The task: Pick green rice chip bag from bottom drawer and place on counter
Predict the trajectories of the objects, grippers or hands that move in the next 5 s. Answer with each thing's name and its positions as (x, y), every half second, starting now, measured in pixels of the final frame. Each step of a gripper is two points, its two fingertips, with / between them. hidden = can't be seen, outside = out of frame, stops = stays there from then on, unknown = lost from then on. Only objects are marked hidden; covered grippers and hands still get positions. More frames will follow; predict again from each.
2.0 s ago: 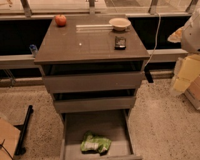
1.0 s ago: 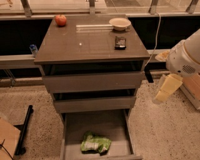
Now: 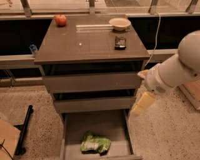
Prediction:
robot gripper with yellow fingers: (133, 114)/(137, 74) (126, 117)/(133, 79) (124, 118)/(132, 80) (118, 123)/(127, 88) (113, 128)/(121, 98) (108, 131)/(116, 104) (107, 135)/(116, 108) (101, 138)/(111, 112) (99, 141)/(109, 116) (98, 143)/(108, 121) (97, 147)/(106, 127)

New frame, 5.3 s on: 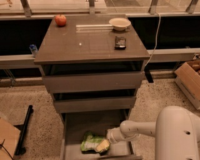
green rice chip bag: (95, 143) (95, 143) (95, 143) (94, 143) (91, 143) (90, 144) (90, 141) (90, 137) (93, 132) (95, 126) (97, 112)
robot gripper with yellow fingers: (96, 150)/(106, 131) (98, 152)/(107, 135) (98, 152)/(107, 138) (96, 151)/(104, 140) (95, 150)/(101, 141) (96, 147)/(100, 141) (96, 143)/(100, 138) (97, 139)/(101, 133) (100, 131)/(104, 124) (103, 124)/(106, 115) (105, 109)/(108, 100)

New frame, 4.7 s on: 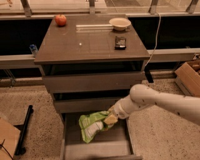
green rice chip bag: (96, 124) (97, 106) (98, 89) (98, 75) (96, 70) (93, 61) (90, 53) (91, 50) (92, 42) (94, 38) (95, 36)
robot gripper with yellow fingers: (104, 122)/(107, 112) (105, 103)/(108, 94) (106, 85)/(108, 75) (106, 71)/(109, 60) (106, 66)/(108, 54) (105, 56)/(106, 44) (102, 48)/(104, 35) (101, 46)/(104, 34) (100, 40)/(104, 30) (101, 35)/(105, 28) (102, 34)/(105, 27)

